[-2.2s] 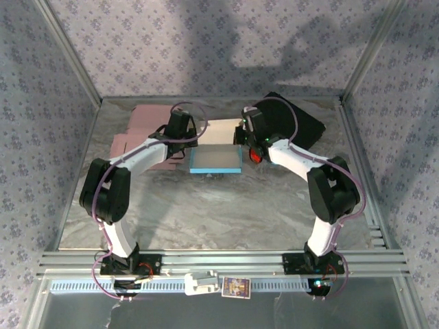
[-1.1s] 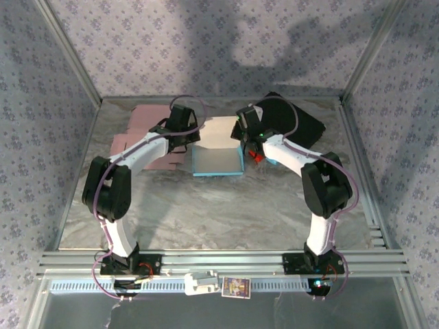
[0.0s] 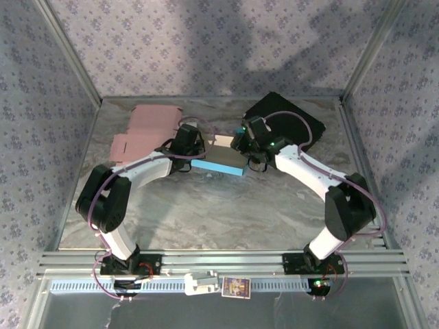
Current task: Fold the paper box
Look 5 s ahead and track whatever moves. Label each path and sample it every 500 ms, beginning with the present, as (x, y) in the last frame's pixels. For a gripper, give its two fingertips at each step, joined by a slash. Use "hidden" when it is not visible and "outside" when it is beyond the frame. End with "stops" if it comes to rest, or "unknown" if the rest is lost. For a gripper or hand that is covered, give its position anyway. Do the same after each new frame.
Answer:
light blue paper box: (220, 154) (226, 151) (227, 154) (228, 157) (228, 160) (228, 161) (228, 161) (226, 167) (223, 173) stops
robot's left gripper: (199, 147)/(199, 147) (201, 149)/(202, 149) (203, 152)/(203, 152) (201, 157)/(201, 157) (200, 158)/(201, 158) (200, 158)/(201, 158) (195, 162)/(204, 161) (181, 165)/(195, 161) (172, 173)/(185, 167) (185, 182)/(196, 176) (189, 186)/(200, 180)
robot's right gripper: (236, 144)/(247, 151) (236, 145)/(246, 158) (230, 129)/(236, 146) (229, 134)/(232, 150) (230, 139)/(232, 151) (230, 144)/(231, 150) (229, 147)/(229, 147) (229, 154)/(229, 154) (232, 183)/(233, 186) (230, 181)/(238, 194) (243, 167)/(257, 181)

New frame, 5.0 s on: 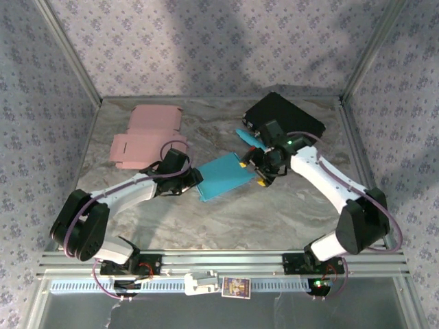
light blue paper box: (224, 176) (223, 176) (223, 176) (224, 175) (224, 176) (224, 178) (220, 178) (215, 178) (214, 176) (211, 174) (210, 173)
robot's left gripper: (189, 186)/(200, 180) (190, 190)/(199, 184) (193, 189)/(201, 184) (195, 187)/(200, 184) (196, 187)/(200, 184) (194, 188)/(199, 186) (193, 187)/(196, 185) (190, 186)/(191, 185) (188, 186)/(188, 186) (183, 187)/(186, 185) (168, 178)/(177, 171)
robot's right gripper: (244, 167)/(257, 180) (243, 163)/(257, 164) (241, 169)/(252, 169) (241, 171)/(250, 171) (242, 172)/(248, 172) (242, 175)/(249, 175) (244, 166)/(254, 168) (236, 169)/(247, 172) (228, 173)/(238, 178) (221, 171)/(227, 176) (222, 164)/(226, 170)

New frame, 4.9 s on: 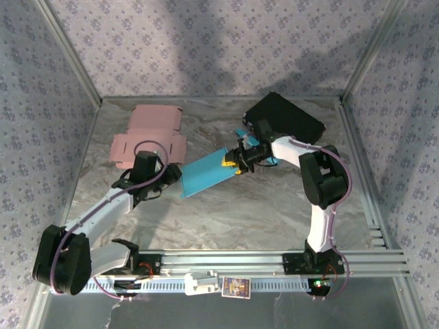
light blue paper box: (209, 173) (215, 175) (221, 180) (227, 184) (230, 186) (230, 186) (229, 182) (227, 180) (227, 181) (227, 181) (223, 186)
robot's left gripper: (172, 178)/(179, 172) (162, 191)/(167, 176) (186, 157)/(198, 154) (212, 175)/(218, 190) (218, 181)/(220, 194) (219, 184)/(221, 192) (219, 180)/(221, 186) (219, 178)/(223, 184) (219, 178)/(223, 185) (219, 178)/(223, 184) (216, 184)/(218, 190)
robot's right gripper: (222, 165)/(226, 170) (230, 167)/(233, 173) (240, 179)/(243, 186) (245, 183)/(248, 189) (245, 183)/(247, 189) (247, 183)/(252, 194) (267, 158)/(274, 171) (249, 166)/(259, 175) (248, 167)/(256, 174) (248, 167)/(254, 172) (257, 156)/(266, 159)

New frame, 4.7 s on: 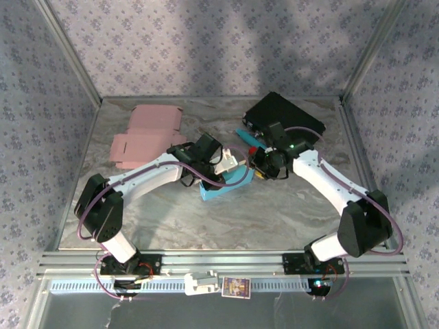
light blue paper box: (227, 181) (221, 189) stops
robot's left gripper: (219, 179)/(222, 184) (212, 187)/(214, 193) (208, 188)/(209, 194) (207, 187)/(208, 194) (207, 188)/(208, 194) (207, 188)/(208, 194) (208, 187)/(209, 193) (208, 187)/(210, 193) stops
robot's right gripper: (248, 167)/(256, 172) (257, 162)/(266, 162) (250, 177)/(258, 170) (245, 178)/(252, 171) (244, 175)/(249, 170) (244, 175)/(248, 171) (245, 175)/(247, 173) stops

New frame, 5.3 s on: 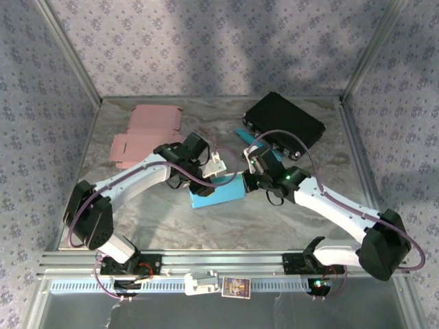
robot's left gripper: (208, 183)/(211, 191) (201, 178)/(209, 188) (190, 168)/(202, 178) (175, 185)/(184, 189) (180, 186)/(188, 191) (184, 188)/(188, 190) (185, 189)/(186, 190) stops

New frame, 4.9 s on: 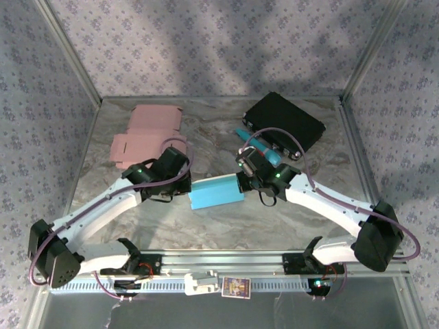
robot's left gripper: (187, 187)/(188, 187) (187, 187)/(188, 187) (188, 190)/(189, 190) (190, 192)/(191, 192) (190, 193)/(191, 193) (190, 193)/(191, 193) (190, 193)/(191, 193) (182, 198)/(196, 198) (180, 199)/(192, 191) (184, 202)/(193, 195) (185, 202)/(193, 197)
robot's right gripper: (244, 177)/(244, 177) (243, 177)/(244, 177) (244, 178)/(245, 177) (239, 186)/(250, 184) (250, 178)/(261, 189) (246, 179)/(251, 193) (246, 182)/(248, 190) (245, 181)/(248, 189) (245, 183)/(248, 189) (245, 183)/(248, 189) (246, 186)/(248, 191)

